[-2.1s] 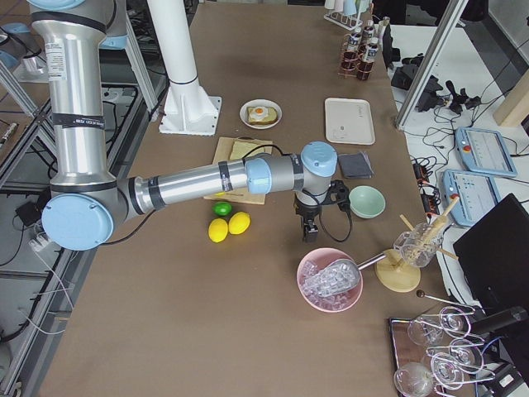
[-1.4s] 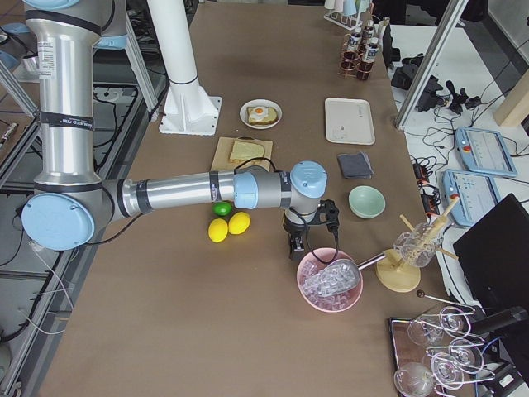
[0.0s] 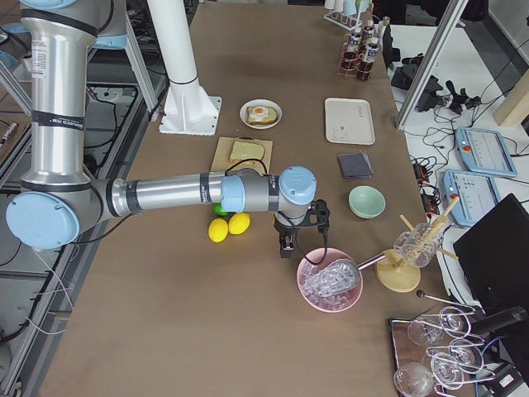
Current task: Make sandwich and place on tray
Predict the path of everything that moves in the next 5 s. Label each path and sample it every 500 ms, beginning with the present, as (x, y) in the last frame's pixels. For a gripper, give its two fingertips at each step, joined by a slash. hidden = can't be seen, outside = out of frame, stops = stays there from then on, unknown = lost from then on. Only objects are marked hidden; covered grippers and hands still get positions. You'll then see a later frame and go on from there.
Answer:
robot's right gripper: (281, 225)/(283, 252) (283, 219)/(286, 246) (287, 191)/(290, 216) (287, 156)/(286, 178) (279, 142)/(277, 161) (265, 145)/(262, 161) (257, 150)/(255, 163) (254, 153)/(253, 164) (253, 156)/(251, 166) (252, 160)/(252, 161) (262, 137)/(262, 139)

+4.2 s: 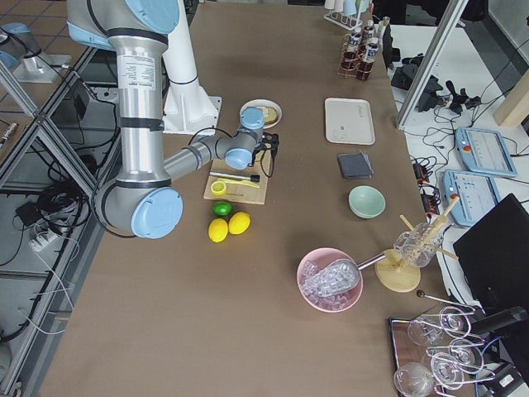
plain bread slice: (246, 151) hidden hidden hidden hidden hidden hidden hidden hidden hidden (261, 108)
robot's left gripper: outside outside outside outside outside outside outside outside (297, 10)/(297, 15) (289, 34)/(291, 39) (278, 63)/(280, 69)
robot's right gripper: (252, 158)/(251, 165) (255, 155)/(255, 156) (267, 123)/(267, 124) (269, 107)/(269, 108) (268, 108)/(268, 109) (268, 109)/(268, 110) (267, 112)/(267, 113) (270, 106)/(272, 118) (283, 104)/(285, 122) (297, 117)/(297, 137) (302, 157)/(305, 177)

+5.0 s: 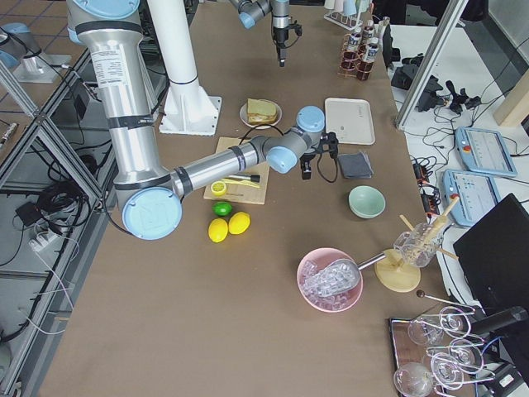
plain bread slice: (261, 108) (261, 108) (261, 108) (261, 108) (261, 109) (268, 109) (304, 107) (339, 106) (350, 111) stops
round white plate: (260, 114) (260, 114) (260, 114) (260, 114) (260, 115) (267, 115) (304, 113) (339, 111) (350, 116) stops
bread slice with fried egg: (261, 114) (261, 114) (261, 114) (261, 114) (261, 115) (268, 116) (305, 114) (340, 113) (351, 117) stops
robot's left gripper: (279, 62)/(281, 67) (269, 88)/(271, 93) (264, 96)/(265, 101) (259, 100)/(260, 103) (258, 103)/(258, 103) (261, 102)/(261, 102) (291, 94)/(291, 94) (328, 101)/(328, 101) (338, 107)/(338, 107) (337, 101)/(342, 104) (324, 76)/(331, 80)
robot's right gripper: (302, 154)/(304, 175) (299, 193)/(304, 215) (294, 203)/(299, 226) (292, 205)/(296, 229) (290, 207)/(294, 231) (290, 205)/(294, 229) (290, 202)/(294, 226) (290, 198)/(295, 221) stops

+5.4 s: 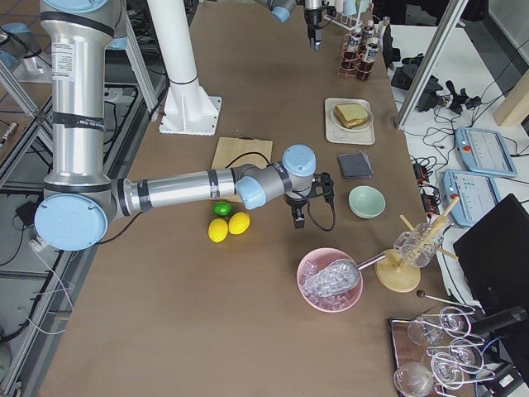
robot's left gripper: (311, 50)/(316, 53) (305, 19)/(303, 23) (304, 2)/(300, 8) (301, 0)/(297, 6) outside/(295, 4) outside/(295, 0) outside outside stops
robot's right gripper: (293, 200)/(297, 224) (298, 221)/(303, 247) (300, 243)/(306, 271) (297, 257)/(300, 288) (285, 264)/(286, 295) (268, 271)/(269, 303) (261, 273)/(262, 304) (259, 277)/(260, 308) (263, 274)/(266, 305) (264, 268)/(267, 299) (264, 263)/(265, 293)

